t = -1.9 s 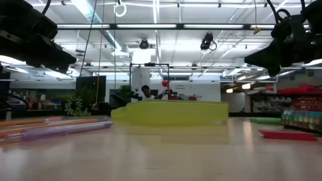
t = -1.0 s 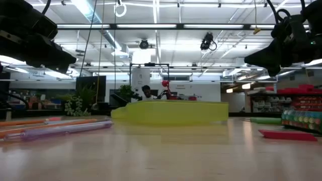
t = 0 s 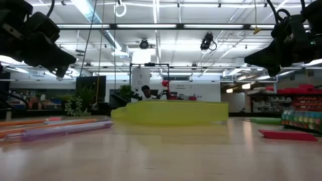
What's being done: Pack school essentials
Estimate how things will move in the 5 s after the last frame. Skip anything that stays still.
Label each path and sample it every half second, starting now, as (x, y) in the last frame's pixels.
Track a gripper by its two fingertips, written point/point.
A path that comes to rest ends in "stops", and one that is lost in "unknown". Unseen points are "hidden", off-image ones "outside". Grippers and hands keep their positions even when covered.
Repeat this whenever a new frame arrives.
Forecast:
robot's left gripper: (75, 62)/(74, 60) (75, 62)/(74, 60) (80, 40)/(79, 38) (81, 35)/(80, 33) (79, 33)/(77, 31) (82, 34)/(81, 33) (84, 36)/(83, 35) (86, 38)/(85, 38) (86, 37)/(86, 36) (87, 30)/(86, 29) (87, 28)/(86, 27)
robot's right gripper: (244, 61)/(244, 62) (244, 61)/(244, 62) (244, 61)/(244, 62) (244, 61)/(244, 62) (244, 57)/(243, 58) (243, 57)/(243, 59) (240, 66)/(240, 68) (238, 67)/(238, 69) (242, 89)/(242, 90) (256, 103)/(260, 104) (263, 112)/(269, 112)

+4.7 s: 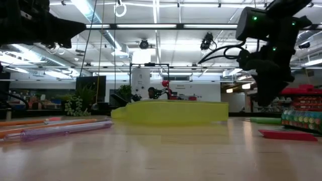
green-handled scissors: (264, 120) (264, 120) (264, 120) (263, 120) (263, 121) (263, 120) (262, 119) (250, 99) (233, 85) (213, 74) (193, 63)
robot's right gripper: (260, 106)/(264, 107) (266, 116)/(273, 115) (272, 122)/(279, 121) (277, 125)/(283, 124) (278, 125)/(282, 124) (277, 122)/(281, 121) (275, 122)/(279, 121) (261, 106)/(264, 106) (234, 81)/(236, 81) (215, 74)/(216, 74) (207, 70)/(208, 71)

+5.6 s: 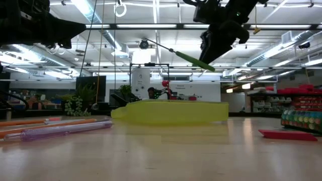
green-handled scissors: (184, 56) (176, 67) (176, 86) (178, 95) (180, 97) (182, 100) (183, 103) (183, 103) (183, 103) hidden hidden
robot's right gripper: (201, 66)/(199, 66) (194, 78)/(191, 77) (197, 100)/(192, 97) (200, 102)/(195, 99) (204, 103)/(197, 100) (209, 107)/(202, 105) (210, 108)/(202, 105) (210, 108)/(203, 106) (211, 108)/(203, 106) (212, 108)/(202, 105) (208, 106)/(197, 102)

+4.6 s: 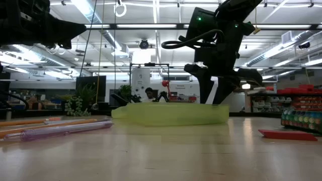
robot's right gripper: (212, 108)/(202, 105) (202, 100)/(193, 97) (198, 89)/(189, 87) (203, 85)/(196, 86) (212, 83)/(205, 85) (225, 90)/(216, 92) (256, 106)/(241, 107) (267, 119)/(247, 113) (270, 128)/(254, 122) (272, 146)/(257, 136) (272, 148)/(262, 142)

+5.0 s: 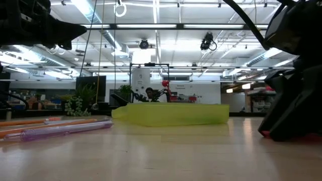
red eraser: (290, 136) (292, 135) (273, 130) (254, 124) (235, 119) (220, 104) (204, 90) (200, 95) (203, 99) (204, 105) (202, 114)
robot's right gripper: (272, 148)/(262, 142) (269, 144)/(261, 139) (251, 134)/(245, 129) (231, 124)/(226, 119) (221, 124)/(216, 118) (204, 85)/(200, 82) (194, 93)/(190, 90) (191, 98)/(187, 97) (196, 101)/(192, 100) (197, 102)/(192, 101) (205, 90)/(198, 91)

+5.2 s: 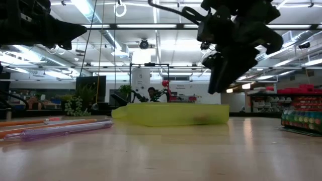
box of crayons: (304, 122) (304, 122) (304, 122) (304, 122) (304, 122) (304, 122) (304, 122) (305, 119) (305, 115) (290, 103) (261, 90)
robot's right gripper: (218, 92)/(211, 93) (270, 94)/(255, 100) (320, 93)/(284, 102) outside/(301, 101) outside/(305, 112) outside/(308, 122) outside/(313, 130) outside/(311, 127) outside/(312, 127) (310, 110)/(276, 106) (267, 98)/(244, 98)

